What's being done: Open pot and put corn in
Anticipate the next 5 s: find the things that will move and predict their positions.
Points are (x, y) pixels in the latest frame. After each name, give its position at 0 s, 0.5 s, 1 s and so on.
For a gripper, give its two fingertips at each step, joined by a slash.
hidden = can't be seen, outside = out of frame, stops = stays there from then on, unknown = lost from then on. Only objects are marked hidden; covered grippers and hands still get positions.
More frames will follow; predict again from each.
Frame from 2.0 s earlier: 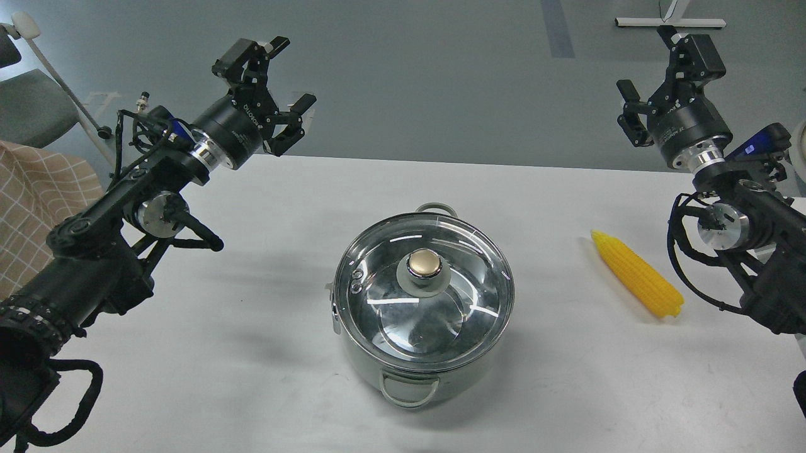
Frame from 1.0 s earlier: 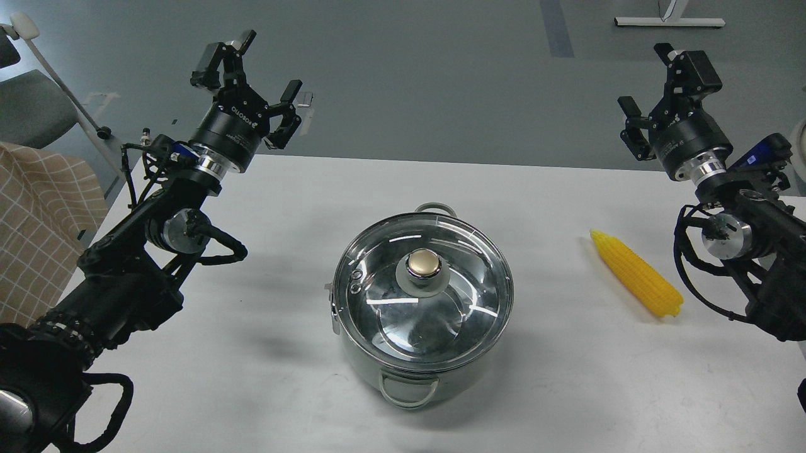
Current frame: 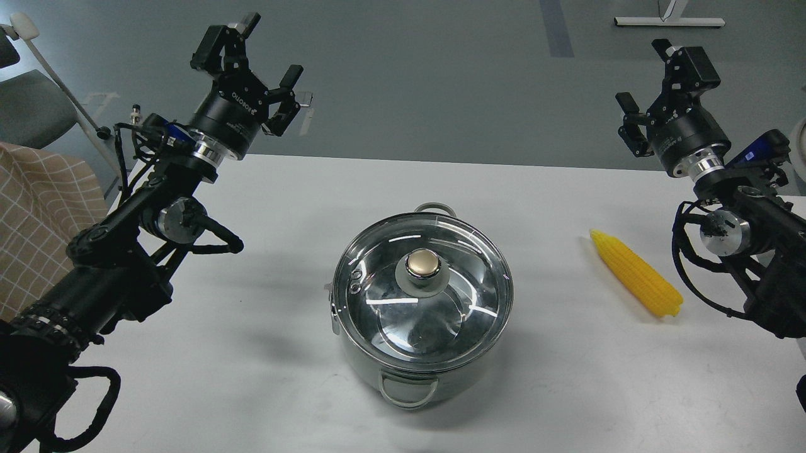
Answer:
glass pot lid with knob: (423, 291) (423, 291) (423, 291) (423, 291) (423, 291) (423, 291) (431, 281) (396, 216) (256, 177) (195, 208) (202, 243)
robot's left gripper: (256, 4)/(296, 55) (396, 62)/(373, 52) (439, 238)/(417, 176) (445, 268)/(424, 213) (442, 283)/(420, 230) (441, 279)/(428, 248) (450, 261)/(446, 252) (434, 202)/(429, 191) (255, 131)/(247, 124) (197, 178)/(189, 174) (201, 212)/(188, 209)
robot's right gripper: (661, 43)/(624, 92) (659, 42)/(622, 91) (661, 47)/(624, 96) (662, 54)/(625, 102) (661, 58)/(625, 106) (661, 60)/(625, 108) (661, 60)/(625, 108) (662, 60)/(625, 108) (661, 60)/(625, 108) (661, 67)/(625, 114) (660, 73)/(624, 120)

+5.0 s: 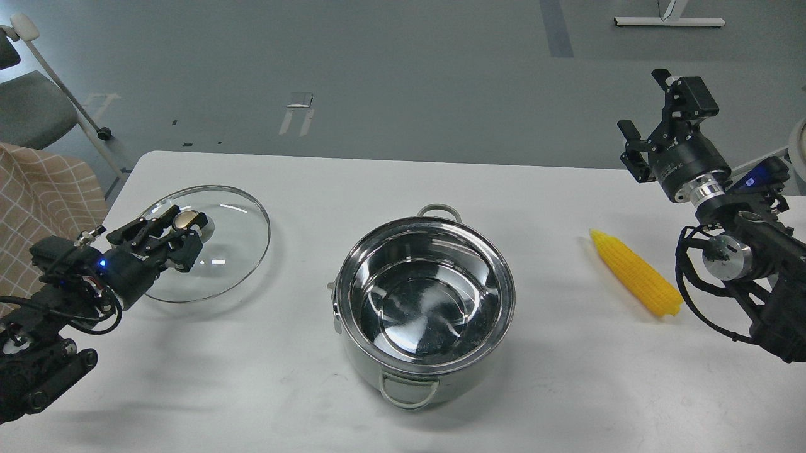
glass pot lid with knob: (201, 243) (213, 257) stops
yellow corn cob: (637, 273) (637, 273) (637, 273) (637, 273) (637, 273) (637, 270) (635, 260) (614, 128) (476, 174) (451, 227) (437, 278)
robot's left gripper: (200, 212)/(187, 209) (220, 225)/(187, 220) (213, 199)/(175, 197) (168, 51)/(181, 97) outside/(221, 57) outside/(210, 38) outside/(204, 33) outside/(209, 36) outside/(216, 39) stops
robot's right gripper: (660, 73)/(624, 120) (662, 76)/(627, 123) (674, 69)/(638, 116) (651, 102)/(669, 130) (693, 251)/(738, 234) (643, 276)/(663, 266) (650, 275)/(650, 275) (640, 137)/(640, 137) (505, 172)/(506, 171) (473, 280)/(475, 272) (454, 306)/(465, 272)

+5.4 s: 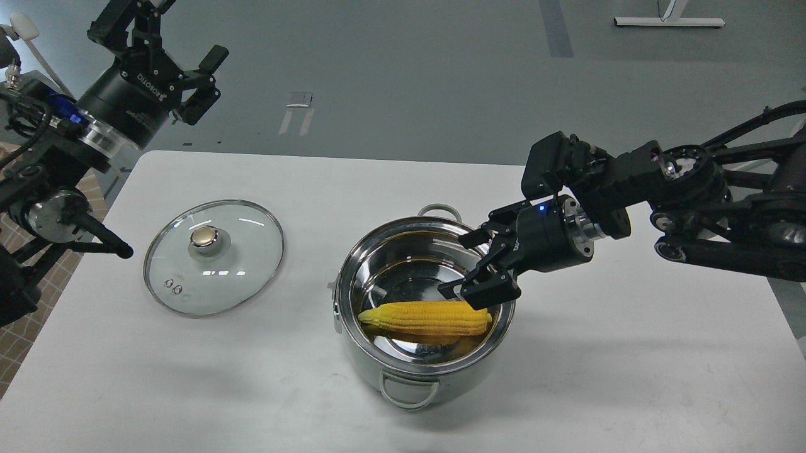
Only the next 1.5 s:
robot's left gripper: outside/(219, 44) outside/(212, 44) (213, 22)/(250, 73) (269, 63)/(303, 109)
robot's right gripper: (449, 301)/(467, 255) (451, 50)/(489, 46) outside/(562, 34) (576, 9)/(544, 62)

